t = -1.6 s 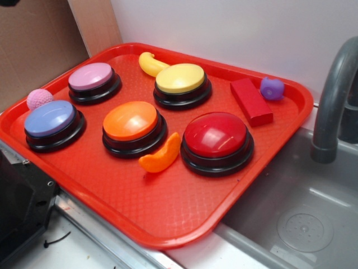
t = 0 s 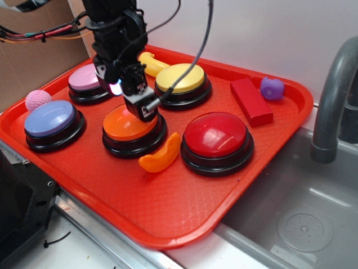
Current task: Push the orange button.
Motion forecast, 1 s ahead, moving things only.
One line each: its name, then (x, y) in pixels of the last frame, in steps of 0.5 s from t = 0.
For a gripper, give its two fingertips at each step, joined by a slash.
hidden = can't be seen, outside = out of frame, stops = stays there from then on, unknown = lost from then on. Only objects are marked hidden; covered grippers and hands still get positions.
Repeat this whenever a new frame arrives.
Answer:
robot's right gripper: (122, 94)/(147, 111) (131, 102)/(155, 120) (119, 92)/(144, 112)

